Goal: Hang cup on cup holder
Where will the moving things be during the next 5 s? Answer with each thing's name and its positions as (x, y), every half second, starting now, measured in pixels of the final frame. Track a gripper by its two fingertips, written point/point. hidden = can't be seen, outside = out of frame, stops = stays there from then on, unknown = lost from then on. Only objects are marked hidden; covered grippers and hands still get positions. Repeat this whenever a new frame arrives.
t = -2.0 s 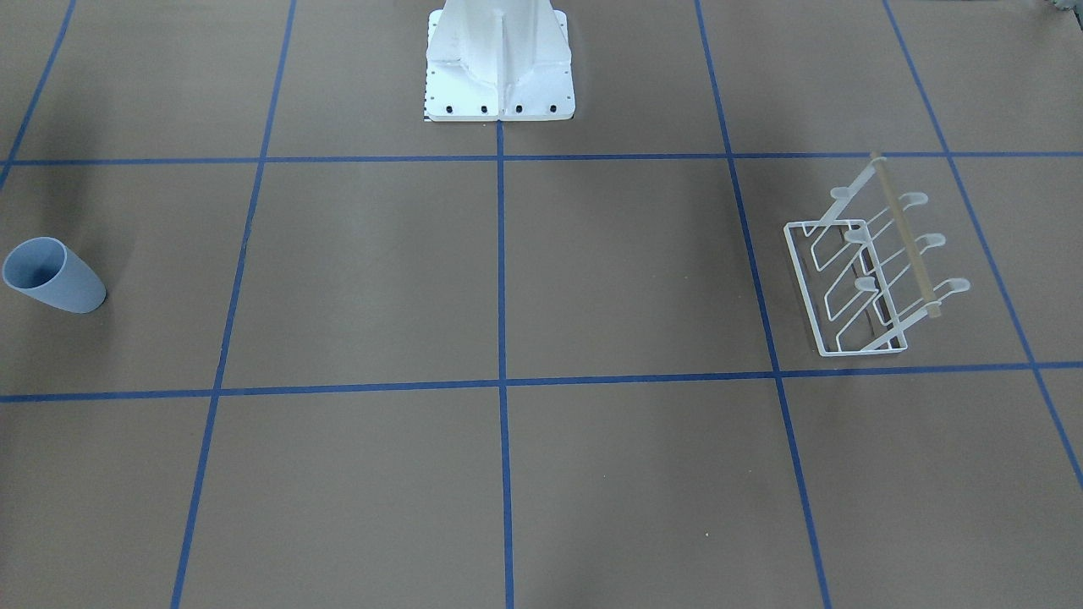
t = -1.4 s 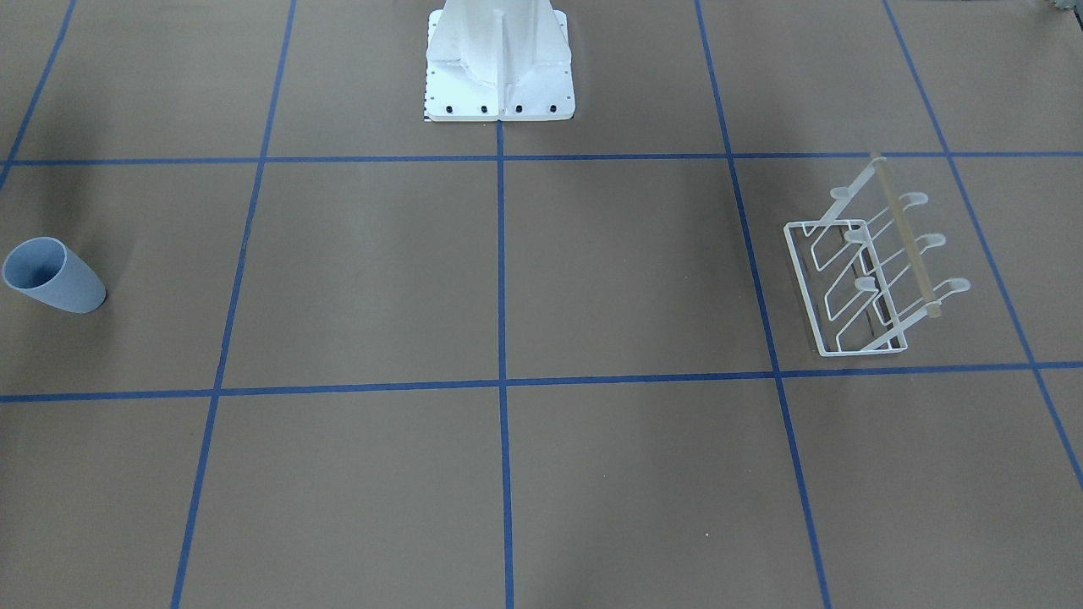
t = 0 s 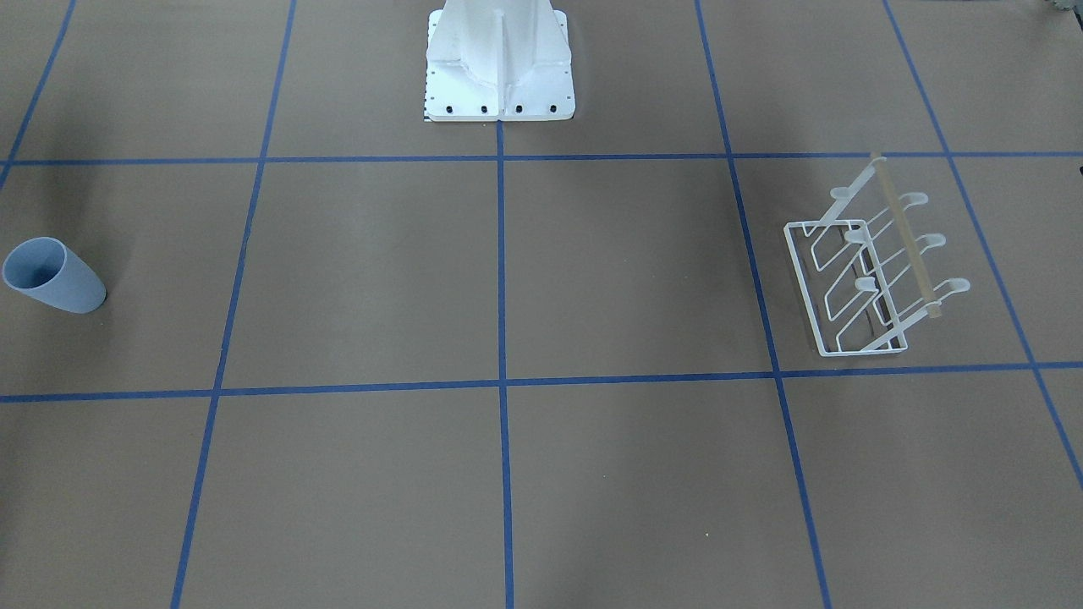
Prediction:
light blue cup: (56, 276) (56, 276) (55, 276) (54, 277) (53, 277) (56, 274) (62, 268) (143, 265) (240, 258) (350, 238) (426, 195)
robot's left gripper: outside outside outside outside outside outside outside outside/(1071, 197) (1018, 226)/(956, 214) (913, 224)/(859, 213) (788, 209)/(745, 194)
robot's right gripper: outside outside (13, 264)/outside (36, 295)/outside (41, 281)/outside (29, 283)/(13, 285) (30, 276)/(27, 276) (64, 271)/(62, 271) (207, 261)/(205, 261) (326, 244)/(324, 243) (403, 210)/(402, 210)

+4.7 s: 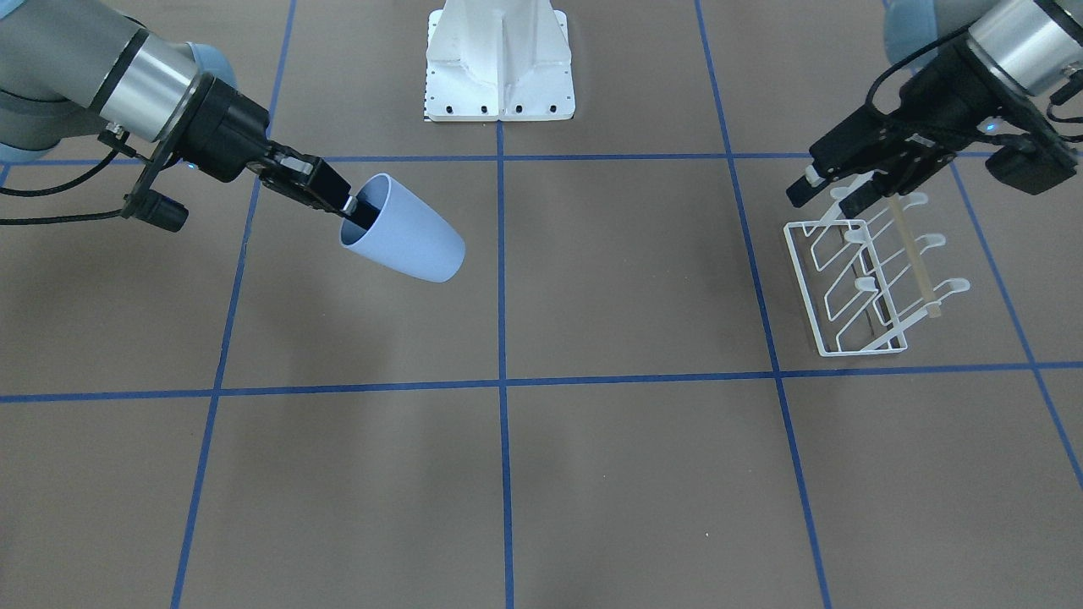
light blue cup: (403, 228) (447, 164) (491, 100) (527, 45) (531, 23) (532, 8) (530, 0) (533, 2) (535, 4) (535, 4) (553, 22)
robot's left gripper: (845, 213)/(795, 201) (751, 208)/(714, 191) (696, 182)/(667, 157) (658, 145)/(636, 118) (639, 114)/(615, 77) (594, 69)/(586, 20) (577, 49)/(582, 2) (566, 39)/outside (561, 31)/outside (559, 25)/outside (557, 12)/outside
robot's right gripper: (365, 229)/(364, 229) (434, 187)/(433, 187) (469, 116)/(468, 116) (497, 46)/(496, 47) (501, 18)/(501, 20) (506, 14)/(506, 16) outside (509, 6)/(510, 7) (511, 7)/(512, 8) (511, 8)/(511, 9) (495, 4)/(504, 22)

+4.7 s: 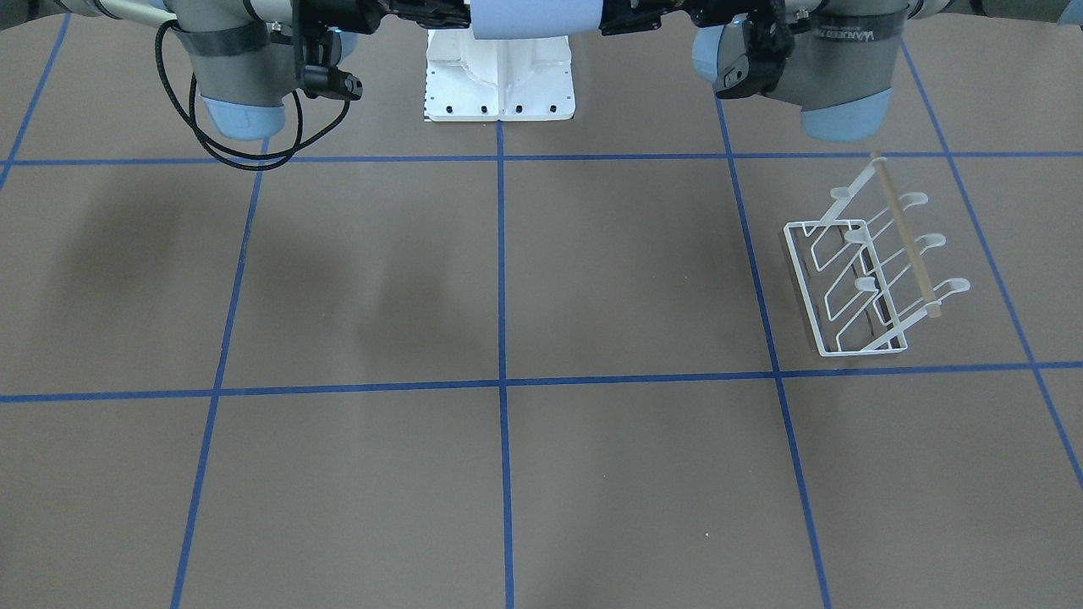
light blue cup: (535, 3) (571, 39) (606, 75) (661, 118) (788, 188) (915, 258) (1018, 315) (975, 298) (933, 280) (902, 269) (891, 270)
robot's left gripper: (557, 19)/outside (560, 10)/outside (607, 64)/(613, 27) (730, 196)/(718, 165) (940, 261)/(911, 241) (1040, 282)/(998, 267) outside/(1027, 292) (1042, 254)/(975, 256) (973, 259)/(915, 260) (935, 262)/(880, 263) (924, 264)/(869, 265)
robot's right gripper: (509, 8)/(511, 14) outside/(474, 31) (370, 30)/(397, 76) (240, 160)/(245, 209) (104, 263)/(81, 299) (4, 316)/outside outside outside outside outside outside

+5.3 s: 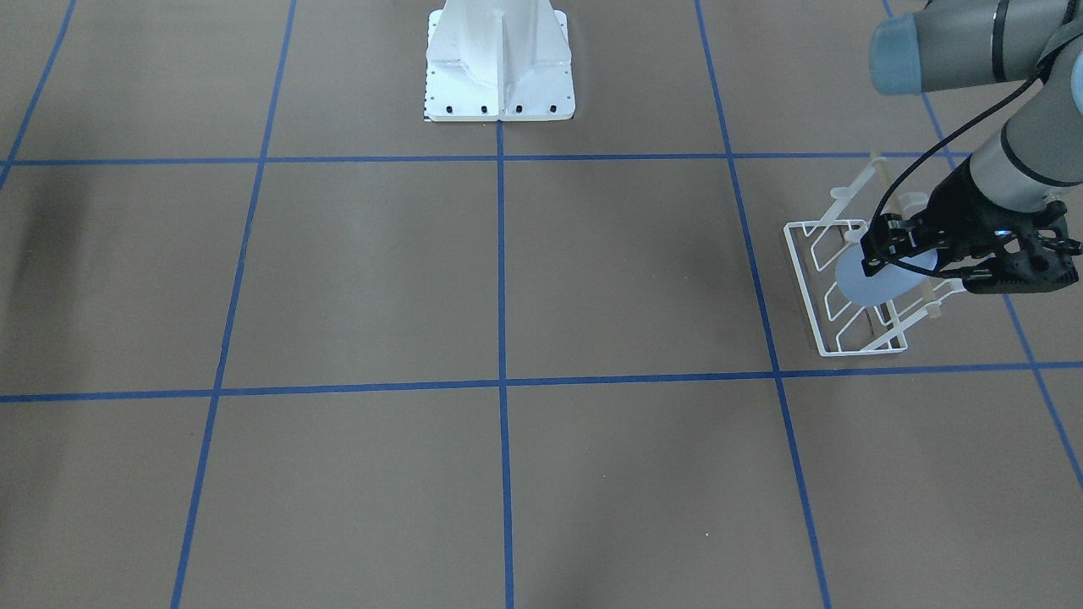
light blue cup: (885, 271) (878, 276) (871, 281) (860, 289) (848, 297) (839, 303) stops
robot's left gripper: (924, 266)/(869, 267) (918, 276)/(865, 277) (909, 281)/(856, 282) (906, 285)/(854, 285) (912, 285)/(845, 284) (944, 268)/(872, 262) outside/(1012, 246) outside/(1043, 226) outside/(1041, 223) outside/(1029, 215) outside/(1026, 208)

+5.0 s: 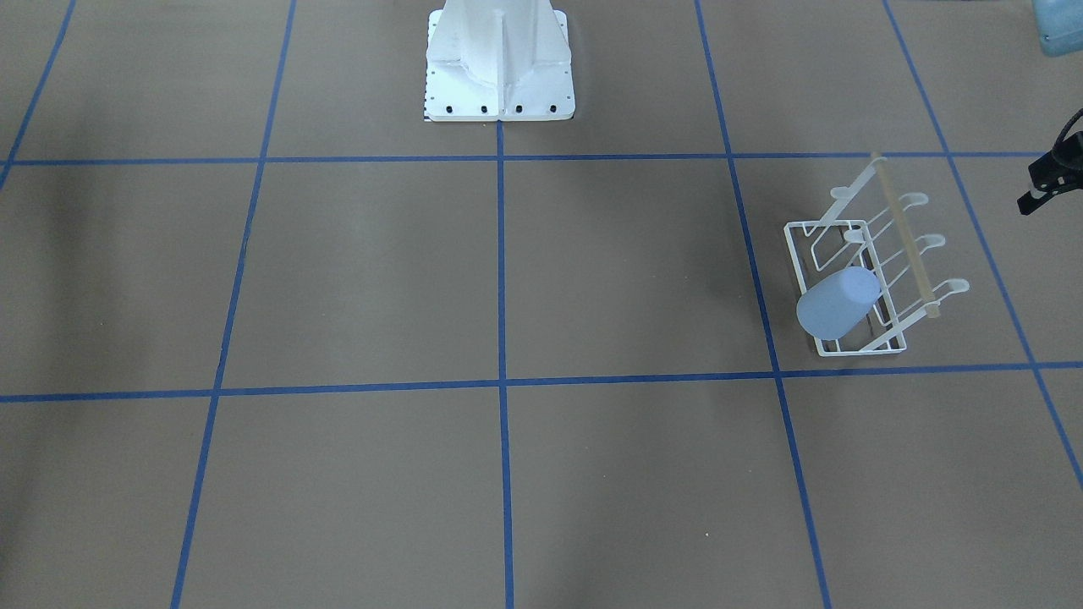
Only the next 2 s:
robot's left gripper: outside/(1026, 208) outside/(1034, 210) outside outside outside

